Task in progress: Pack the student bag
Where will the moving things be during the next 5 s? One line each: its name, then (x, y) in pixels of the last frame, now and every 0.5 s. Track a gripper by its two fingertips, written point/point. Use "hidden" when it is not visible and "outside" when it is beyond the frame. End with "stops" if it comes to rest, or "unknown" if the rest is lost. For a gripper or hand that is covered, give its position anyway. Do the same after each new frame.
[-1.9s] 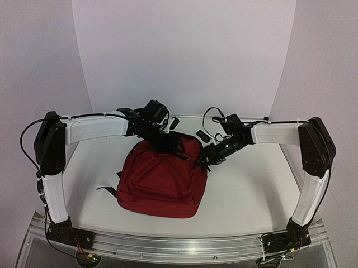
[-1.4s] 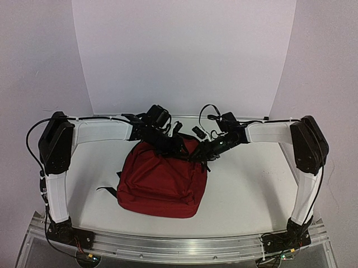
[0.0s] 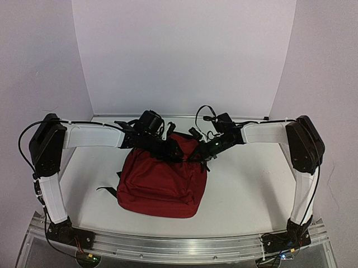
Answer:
red backpack: (163, 178) (163, 178) (163, 178) (163, 178) (163, 178) (163, 178) (163, 178) (165, 176) (170, 173) (177, 170) (182, 171)
robot's left gripper: (175, 157)/(183, 155) (174, 159)/(181, 160) (170, 153)/(173, 157) (171, 157)/(172, 161) (176, 157)/(177, 161) (179, 159)/(179, 159) (164, 156)/(164, 157) (144, 149)/(144, 149) (133, 154)/(133, 154) (157, 173)/(157, 173) (164, 152)/(177, 170)
robot's right gripper: (188, 161)/(188, 161) (188, 161)/(188, 161) (188, 161)/(188, 161) (188, 161)/(188, 161) (188, 161)/(188, 161) (188, 161)/(188, 161) (193, 161)/(193, 161) (198, 160)/(198, 160) (198, 158)/(198, 158) (195, 136)/(195, 136) (202, 121)/(214, 122)

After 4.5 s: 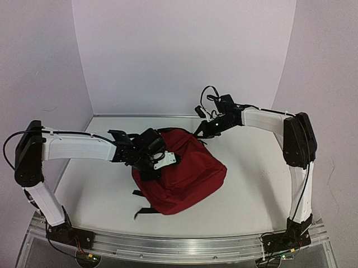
red backpack: (177, 170) (182, 171) (182, 171) (183, 169) (182, 163) (180, 159) (180, 159) (178, 161) stops
robot's left gripper: (157, 173)/(157, 173) (164, 152)/(177, 170) (141, 114)/(159, 115) (146, 143)/(157, 143) (154, 168)/(161, 169) (138, 141)/(155, 138) (143, 147)/(159, 144) (162, 174)/(178, 176) (147, 166)/(166, 163) (151, 152)/(169, 148) (125, 132)/(144, 127)
robot's right gripper: (195, 136)/(195, 136) (202, 121)/(214, 122) (201, 175)/(208, 165) (202, 189)/(210, 176) (203, 146)/(214, 137) (203, 120)/(218, 114) (208, 167)/(220, 162) (197, 151)/(208, 148) (202, 167)/(213, 165) (196, 185)/(204, 180) (216, 128)/(229, 119)

